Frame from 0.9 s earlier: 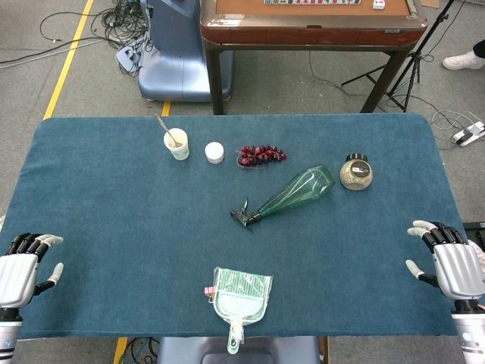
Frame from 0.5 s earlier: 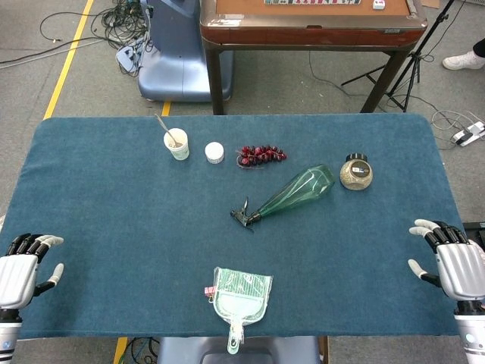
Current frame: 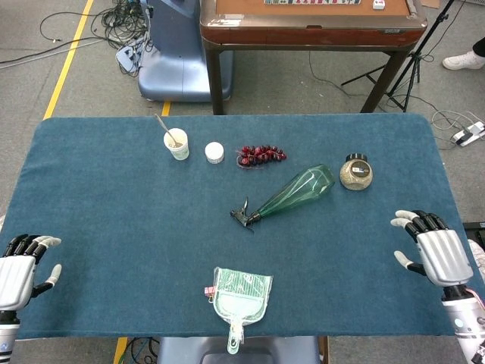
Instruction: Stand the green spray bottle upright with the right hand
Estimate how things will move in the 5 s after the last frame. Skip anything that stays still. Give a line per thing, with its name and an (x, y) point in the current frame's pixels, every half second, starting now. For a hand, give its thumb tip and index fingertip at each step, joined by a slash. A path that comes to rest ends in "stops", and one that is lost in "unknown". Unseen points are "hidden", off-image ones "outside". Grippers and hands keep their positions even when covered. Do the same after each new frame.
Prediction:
green spray bottle: (289, 195) (289, 195) (289, 195) (289, 195) (289, 195) (289, 196) (281, 197) (278, 200) (278, 204) (275, 209) (274, 209)
left robot hand: (59, 265)/(61, 241) (55, 267)/(56, 243) (52, 268)/(53, 243) (48, 268)/(49, 245) (46, 270)/(47, 246) (45, 270)/(46, 246) (48, 268)/(50, 245) (52, 268)/(53, 244) stops
right robot hand: (396, 253)/(391, 222) (348, 236)/(333, 209) (303, 221)/(280, 196) (283, 219)/(258, 197) (276, 215)/(255, 198) (274, 214)/(258, 198) (269, 212)/(257, 190) (269, 209)/(264, 185) (274, 210)/(275, 183) (272, 217)/(268, 191) (274, 222)/(266, 188)

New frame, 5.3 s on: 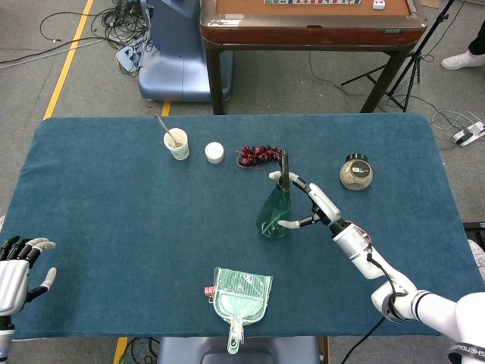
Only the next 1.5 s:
left robot hand: (54, 268)/(55, 244) (56, 266)/(57, 243) (59, 264)/(60, 241) (63, 262)/(65, 238)
right robot hand: (278, 222)/(270, 176) (288, 224)/(280, 173) (319, 231)/(311, 185) (364, 239)/(360, 192)

